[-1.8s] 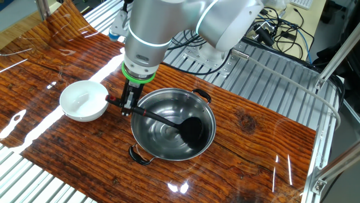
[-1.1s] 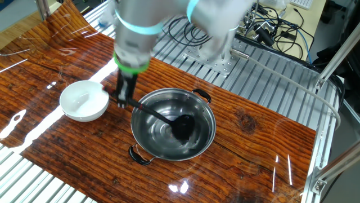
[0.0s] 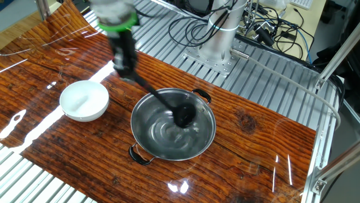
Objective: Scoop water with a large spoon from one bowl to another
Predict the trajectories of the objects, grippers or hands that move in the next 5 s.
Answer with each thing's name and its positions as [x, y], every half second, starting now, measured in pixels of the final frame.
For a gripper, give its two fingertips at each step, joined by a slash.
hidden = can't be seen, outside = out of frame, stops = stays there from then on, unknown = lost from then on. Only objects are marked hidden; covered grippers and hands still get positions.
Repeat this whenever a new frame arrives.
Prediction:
black ladle: [158, 96] [161, 106] [165, 116] [166, 119] stops
gripper: [130, 79]/[132, 74] [128, 88]/[131, 81] [128, 93]/[133, 79] [129, 92]/[134, 77] [128, 94]/[133, 79] [130, 96]/[135, 81] [133, 99]/[137, 84] [133, 100]/[138, 85] [132, 102]/[137, 88] [132, 106]/[138, 92] [131, 107]/[137, 93]

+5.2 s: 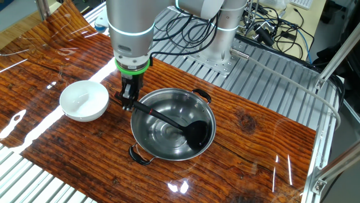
black ladle: [167, 120] [167, 120] [167, 120] [167, 120] [167, 120] [167, 119] [166, 118] [166, 115] [165, 113] stops
gripper: [130, 107]/[137, 93] [130, 109]/[136, 95] [129, 109]/[135, 95] [129, 110]/[135, 96] [129, 111]/[135, 98] [129, 111]/[135, 98] [131, 107]/[133, 102] [131, 102]/[132, 98] [130, 99]/[132, 95] [130, 97]/[132, 93] [132, 95]/[134, 90]

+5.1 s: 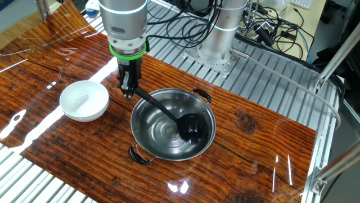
black ladle: [164, 110] [164, 109] [163, 107] [162, 104] [161, 102] [161, 101] [161, 100] [159, 99] [158, 98] [155, 97] [150, 97]
gripper: [132, 94]/[134, 89] [133, 92]/[135, 87] [133, 90]/[135, 85] [133, 87]/[135, 82] [131, 85]/[133, 81] [131, 85]/[133, 80] [131, 84]/[132, 79] [129, 84]/[130, 79] [128, 84]/[129, 79] [125, 83]/[126, 78] [117, 82]/[118, 77]

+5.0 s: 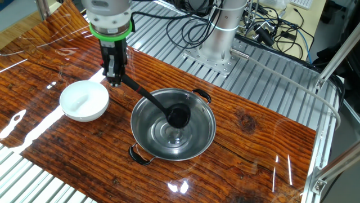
black ladle: [150, 97] [142, 93] [135, 90] [133, 88] [129, 86] [128, 88] [128, 89] [128, 90] [128, 90] [120, 88] [111, 86]
gripper: [118, 83]/[119, 78] [112, 80]/[113, 75] [106, 77]/[107, 72] [100, 76]/[101, 71] [95, 75]/[97, 70] [96, 74]/[98, 69] [96, 74]/[98, 69] [96, 74]/[98, 69] [96, 74]/[98, 70] [95, 74]/[97, 69] [81, 72]/[83, 67]

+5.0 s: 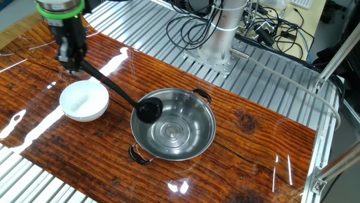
black ladle: [111, 86] [102, 83] [93, 80] [86, 77] [76, 75] [67, 73] [66, 73] [66, 74] [65, 73] [64, 72] [57, 69]
gripper: [78, 71]/[80, 66] [66, 65]/[68, 61] [57, 64]/[59, 59] [49, 63]/[51, 58] [41, 62]/[43, 57] [30, 60]/[31, 55] [31, 60]/[33, 55] [29, 60]/[32, 55] [30, 60]/[33, 55] [27, 58]/[29, 54] [18, 56]/[20, 51]

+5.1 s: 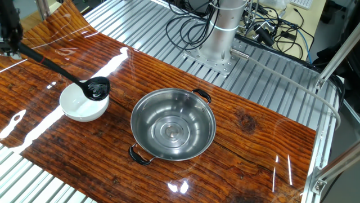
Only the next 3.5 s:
black ladle: [56, 68] [54, 67] [52, 66] [50, 66] stops
gripper: [18, 56]/[20, 51] [17, 54]/[18, 50] [11, 54]/[12, 50] [13, 54]/[14, 49] [12, 54]/[13, 49] stops

